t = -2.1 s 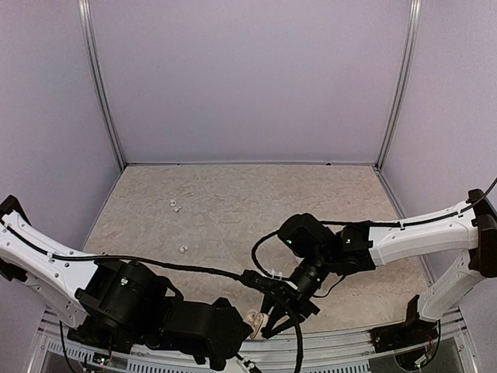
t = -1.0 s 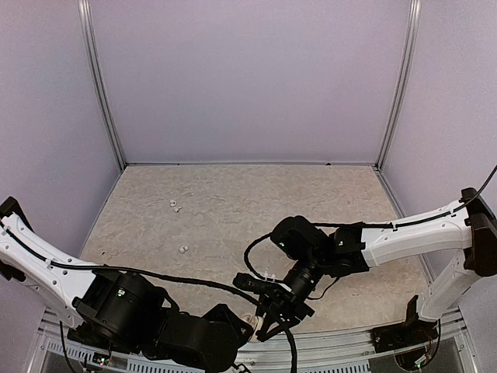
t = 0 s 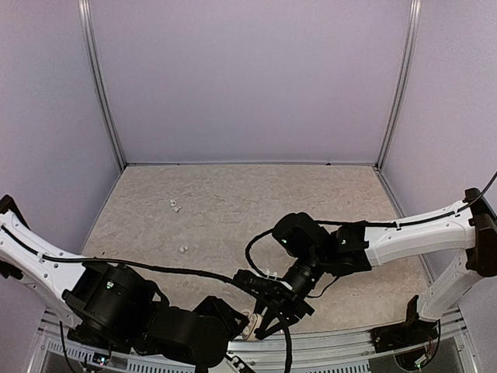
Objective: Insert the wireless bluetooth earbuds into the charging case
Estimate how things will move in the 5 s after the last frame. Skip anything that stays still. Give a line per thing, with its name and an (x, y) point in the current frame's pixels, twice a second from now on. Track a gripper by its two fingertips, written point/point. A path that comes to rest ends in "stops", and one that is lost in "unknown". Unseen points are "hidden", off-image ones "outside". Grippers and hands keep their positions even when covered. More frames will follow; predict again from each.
beige earbud charging case: (248, 323) (248, 318) (260, 279) (274, 236) (279, 223) (279, 224) (279, 224) (279, 225) stops
robot's left gripper: (246, 321)/(232, 333) (240, 314)/(226, 329) (231, 245)/(230, 280) (173, 159)/(201, 174) (140, 185)/(161, 175) (158, 211)/(171, 206) (171, 207)/(181, 204) (174, 209)/(183, 207) (173, 208)/(181, 207) (177, 208)/(182, 208) (189, 204)/(193, 205)
robot's right gripper: (258, 337)/(252, 331) (258, 331)/(251, 325) (265, 296)/(260, 289) (274, 252)/(273, 243) (278, 238)/(278, 228) (278, 239)/(278, 229) stops

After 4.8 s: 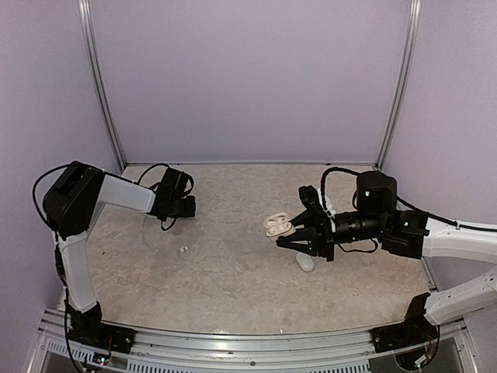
beige earbud charging case: (279, 226) (279, 233) (280, 235) (279, 237) stops
small white earbud: hidden (189, 235) (189, 235) (189, 235) (189, 235) hidden hidden hidden hidden hidden (214, 246)
robot's left gripper: (185, 208)/(189, 208) (197, 198)/(200, 199) (186, 197)/(199, 199) (183, 211)/(196, 214) (194, 227)/(203, 232) (190, 233)/(198, 237) (188, 233)/(194, 237) (187, 233)/(194, 237) (186, 234)/(193, 239) (189, 235)/(192, 238) (208, 230)/(211, 231)
robot's right gripper: (278, 241)/(278, 232) (279, 247)/(279, 238) (280, 250)/(280, 242) (279, 252)/(279, 245) stops

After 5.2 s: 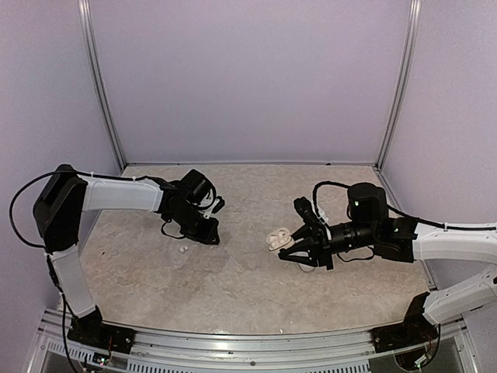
beige earbud charging case: (280, 240) (279, 221) (277, 202) (274, 201) (271, 201) (272, 199) (272, 195) (274, 194) stops
small white earbud: (214, 246) (226, 210) (241, 187) hidden hidden hidden hidden hidden hidden hidden hidden
robot's left gripper: (214, 241)/(217, 242) (224, 208)/(227, 209) (238, 178)/(241, 179) (270, 195)/(273, 197) (275, 187)/(278, 189) (277, 189)/(280, 191) (280, 184)/(283, 186) stops
robot's right gripper: (281, 254)/(280, 247) (278, 240)/(279, 232) (273, 216)/(275, 208) (266, 214)/(269, 205) (264, 215)/(266, 206) (264, 212)/(267, 203) (266, 206)/(269, 198) stops

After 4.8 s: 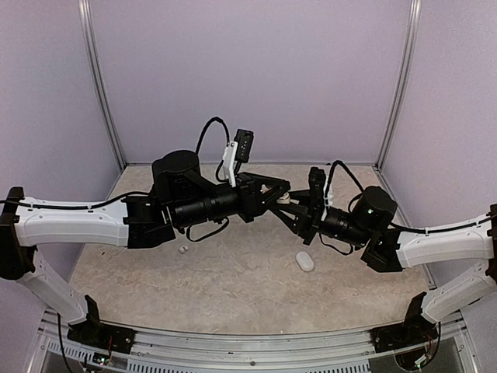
beige earbud charging case: (276, 194) (276, 193) (278, 192) (279, 191) (279, 192) (279, 200) (278, 207) (276, 206) (276, 206) (280, 207) (290, 215)
robot's left gripper: (283, 184)/(288, 186) (282, 184)/(286, 185) (281, 184)/(286, 186) (281, 188)/(286, 190) (281, 187)/(286, 189) (285, 188)/(290, 191) (283, 198)/(292, 202) (270, 188)/(281, 195) (250, 183)/(262, 191) (229, 187)/(244, 199) (205, 186)/(233, 198)
robot's right gripper: (269, 205)/(273, 197) (270, 204)/(273, 196) (270, 203)/(274, 196) (272, 203)/(275, 196) (272, 203)/(275, 196) (272, 205)/(276, 197) (271, 216)/(274, 208) (270, 213)/(273, 205) (269, 216)/(271, 207) (272, 219)/(274, 210) (292, 218)/(295, 214)

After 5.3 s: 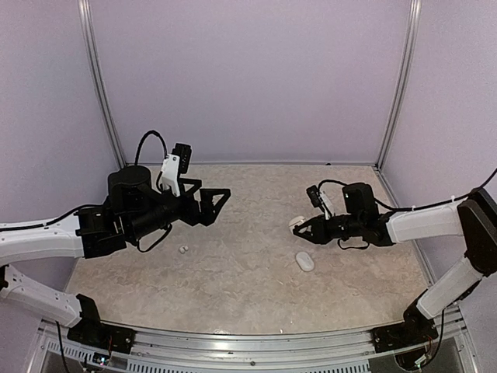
beige earbud charging case: (298, 225) (298, 235) (299, 237) (299, 239) (297, 242) (297, 242) (297, 242) (297, 242) hidden hidden (297, 242)
white oval charging case: (305, 261) (305, 261) (305, 261) (305, 261) (305, 261) (305, 261) (305, 261) (305, 261) (297, 257) (289, 249) (287, 244)
robot's left gripper: (200, 183)/(229, 192) (196, 183)/(225, 190) (194, 183)/(223, 189) (192, 184)/(221, 190) (189, 182)/(218, 187) (187, 181)/(217, 185) (187, 183)/(216, 187) (187, 183)/(217, 187) (188, 187)/(217, 194) (206, 196)/(230, 224) (227, 215)/(244, 255)
robot's right gripper: (295, 231)/(299, 229) (295, 239)/(299, 239) (296, 241)/(300, 241) (297, 242)/(304, 241) (299, 237)/(311, 235) (304, 240)/(317, 235) (301, 265)/(317, 256) (296, 264)/(310, 256) (291, 261)/(299, 256) (278, 248)/(279, 247) (284, 241)/(279, 242)

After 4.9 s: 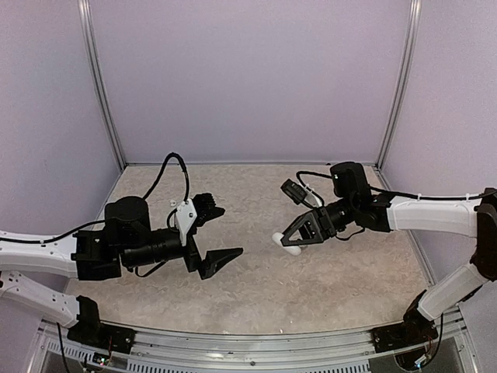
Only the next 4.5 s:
white oval charging case: (287, 244) (290, 244) (290, 225) (291, 189) (289, 186) (285, 186) (282, 188) (270, 194) (254, 202) (252, 222)
robot's left gripper: (223, 212)/(241, 250) (249, 225)/(261, 271) (257, 215)/(273, 258) (250, 206)/(280, 226) (267, 198)/(298, 212) (265, 191)/(293, 199) (274, 195)/(290, 199) (263, 200)/(271, 203) (238, 201)/(243, 207) (246, 227)/(248, 235)
robot's right gripper: (283, 241)/(279, 242) (287, 240)/(282, 241) (281, 235)/(279, 235) (287, 181)/(290, 182) (282, 182)/(285, 183) (280, 183)/(283, 184) (278, 184)/(282, 185) (279, 184)/(286, 182) (298, 198)/(310, 175) (283, 253)/(280, 228)

